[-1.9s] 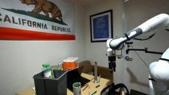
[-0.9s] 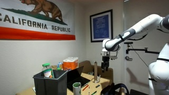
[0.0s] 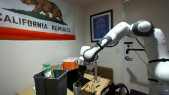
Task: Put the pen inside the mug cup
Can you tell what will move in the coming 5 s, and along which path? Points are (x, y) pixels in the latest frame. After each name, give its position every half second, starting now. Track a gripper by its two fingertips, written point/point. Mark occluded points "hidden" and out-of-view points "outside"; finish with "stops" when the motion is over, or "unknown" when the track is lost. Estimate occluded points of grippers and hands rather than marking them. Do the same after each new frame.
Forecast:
gripper: (81, 80)/(78, 84) (74, 84)/(72, 90) (72, 87)/(71, 93) (70, 85)/(70, 91) (67, 86)/(68, 92) outside outside (70, 94)/outside (70, 90)/outside (68, 91)/outside (67, 88)/outside

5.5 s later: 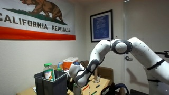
gripper: (66, 86)/(64, 94) (66, 85)/(64, 92) (66, 86)/(64, 93) (67, 90)/outside (67, 93)/outside outside outside outside outside outside (67, 88)/(67, 89)

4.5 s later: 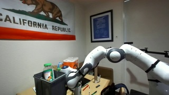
green pen: hidden hidden (69, 78) (73, 75) (79, 72) (85, 75) (87, 78) (87, 80) (85, 81) (83, 80) (83, 80)
gripper: outside (67, 87)/(67, 88) (68, 80)/(68, 81) (70, 76)/(70, 77) (80, 72)/(80, 72) (88, 74)/(88, 74) (90, 76)/(90, 76) (90, 78)/(90, 78) (88, 79)/(88, 80) (86, 77)/(86, 78) (85, 77)/(85, 78)

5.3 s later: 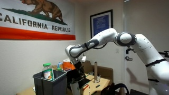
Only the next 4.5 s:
green pen: (82, 79) (81, 78) (82, 79) (82, 81) (82, 84) (81, 85) (80, 86) (79, 87) (78, 88) (78, 89)
white mug with green interior: (75, 88) (77, 89) (78, 89) (78, 89) (79, 89) (79, 89) (78, 89) stops
gripper: (85, 77)/(85, 78) (85, 76)/(84, 76) (85, 76)/(85, 77) (87, 79)/(87, 79) (87, 82)/(87, 83) (86, 84)/(86, 84) (84, 84)/(84, 86) (83, 81)/(83, 86) (82, 78)/(81, 82) (83, 75)/(81, 78)

